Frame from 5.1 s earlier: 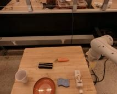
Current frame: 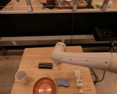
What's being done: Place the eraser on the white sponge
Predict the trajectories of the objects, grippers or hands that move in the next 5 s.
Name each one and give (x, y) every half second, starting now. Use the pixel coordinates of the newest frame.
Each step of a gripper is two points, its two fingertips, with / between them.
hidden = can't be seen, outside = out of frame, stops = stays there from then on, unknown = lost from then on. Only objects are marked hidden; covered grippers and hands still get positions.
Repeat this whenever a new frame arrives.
robot's right gripper: (58, 68)/(54, 56) (53, 68)/(49, 56) (50, 68)/(46, 57) (49, 68)/(44, 57) (48, 68)/(44, 57) (49, 69)/(45, 58) (50, 69)/(46, 59) (50, 69)/(46, 60) (50, 70)/(46, 60) (51, 67)/(47, 60) (50, 68)/(45, 58)

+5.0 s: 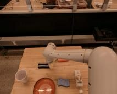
robot's right gripper: (50, 68)/(45, 58) (49, 68)/(44, 58) (49, 68)/(44, 59) (49, 68)/(44, 59) (49, 69)/(44, 59) (50, 69)/(44, 60) (50, 68)/(45, 60) (50, 69)/(45, 60) stops

